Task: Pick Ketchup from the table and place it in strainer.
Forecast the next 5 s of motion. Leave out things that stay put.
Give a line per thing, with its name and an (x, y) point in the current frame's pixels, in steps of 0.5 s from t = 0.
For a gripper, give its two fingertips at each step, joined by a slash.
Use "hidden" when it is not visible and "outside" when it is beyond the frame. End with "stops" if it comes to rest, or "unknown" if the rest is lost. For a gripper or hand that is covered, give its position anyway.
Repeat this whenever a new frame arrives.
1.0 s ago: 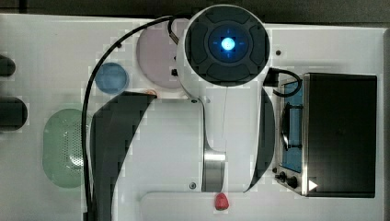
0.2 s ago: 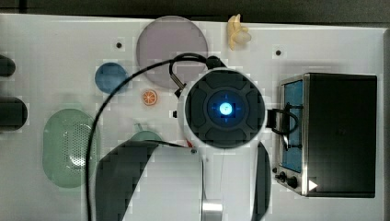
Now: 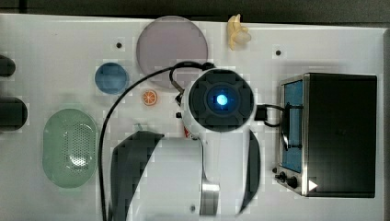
red ketchup bottle: (191, 126) hidden hidden (191, 125) (192, 123) (194, 122) (196, 122) (161, 111) (109, 121) (68, 138) (69, 143)
gripper: (218, 134)/(191, 109) (215, 139)/(185, 133) (214, 131)/(185, 133) (208, 128)/(183, 133) (206, 135)/(182, 140) (202, 128)/(185, 132) (209, 134)/(188, 138) (167, 115)/(142, 119) (100, 142)/(76, 145) (64, 155)/(40, 154) (77, 156)/(52, 154)

